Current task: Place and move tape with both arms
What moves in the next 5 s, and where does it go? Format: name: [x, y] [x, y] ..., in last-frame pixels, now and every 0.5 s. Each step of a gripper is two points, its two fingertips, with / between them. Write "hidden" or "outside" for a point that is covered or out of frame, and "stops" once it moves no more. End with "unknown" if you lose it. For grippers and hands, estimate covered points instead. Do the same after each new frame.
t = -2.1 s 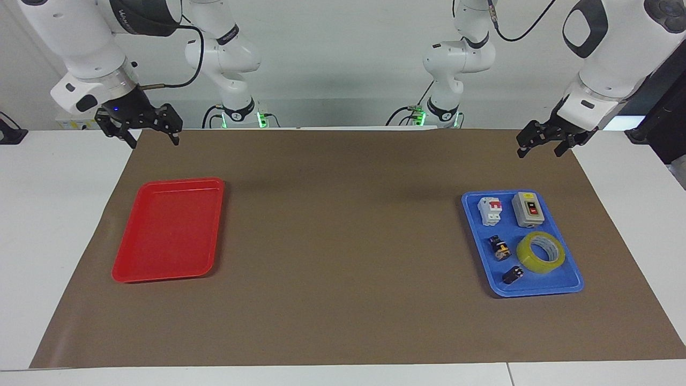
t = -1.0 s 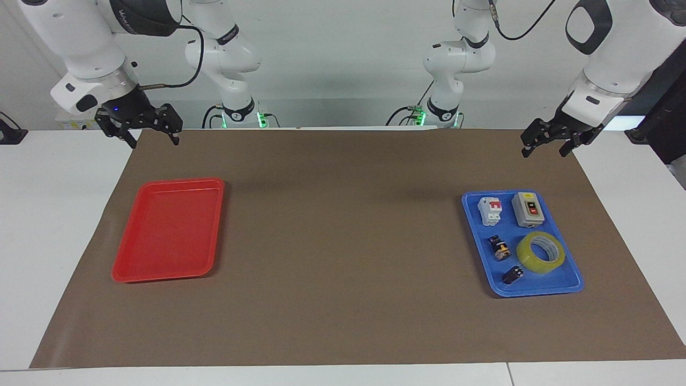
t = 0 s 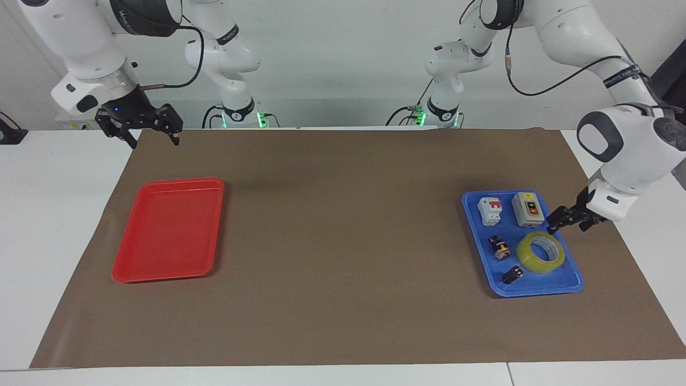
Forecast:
yellow tape roll: [541, 252] [541, 252] [541, 252] [541, 252] [535, 248] [526, 229] [466, 220] [391, 217] [351, 227] stops
robot's left gripper: [554, 231]/[584, 227] [551, 241]/[573, 231] [543, 248]/[561, 234] [539, 251]/[554, 238] [542, 246]/[546, 243] [545, 231]/[549, 228] [477, 221]/[484, 219] [402, 219]/[409, 218] [362, 230]/[368, 228] [357, 232]/[366, 230] [377, 221]/[407, 214]
robot's right gripper: [136, 145]/[175, 142] [136, 145]/[176, 142] [137, 145]/[177, 143] [137, 146]/[177, 143] [138, 146]/[177, 143] [138, 146]/[177, 143] [138, 146]/[177, 143] [138, 146]/[177, 143] [138, 145]/[177, 143] [140, 142]/[180, 139] [162, 147]/[201, 142]

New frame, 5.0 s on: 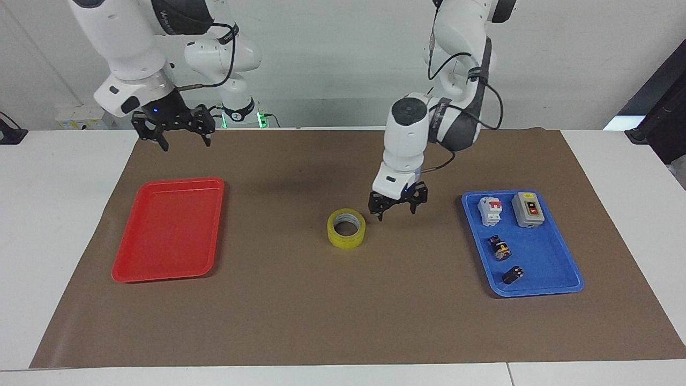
yellow tape roll: [346, 228] [346, 228] [346, 228] [346, 228] [308, 227] [245, 226] [182, 223] [173, 225] stops
robot's left gripper: [381, 220]/[411, 213] [450, 199]/[482, 193] [511, 170]/[544, 167] [543, 152]/[578, 149] [534, 151]/[568, 149] stops
robot's right gripper: [166, 147]/[205, 143] [265, 193]/[300, 190] [310, 222]/[341, 219] [315, 230]/[341, 227] [322, 229]/[329, 229] [236, 230]/[243, 229] [150, 225]/[158, 223] [151, 232]/[159, 231] [151, 230]/[160, 228] [128, 218]/[163, 210] [102, 152]/[144, 148]

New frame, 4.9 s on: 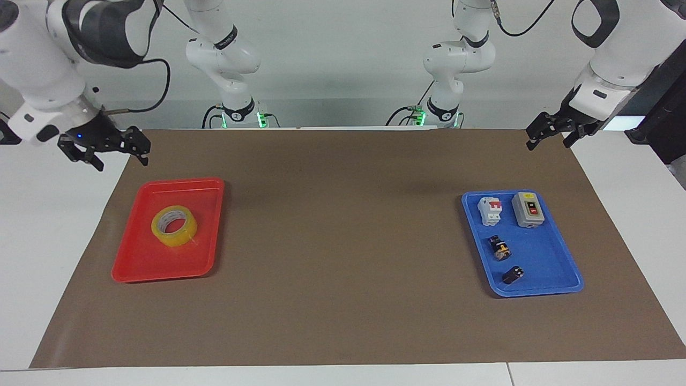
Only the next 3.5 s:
robot's right gripper: [103, 167]/[144, 163] [122, 136]/[163, 134] [136, 135]/[176, 132] [144, 135]/[184, 132] [142, 135]/[183, 132] [138, 138]/[179, 135] [124, 139]/[166, 139] [120, 139]/[162, 139]

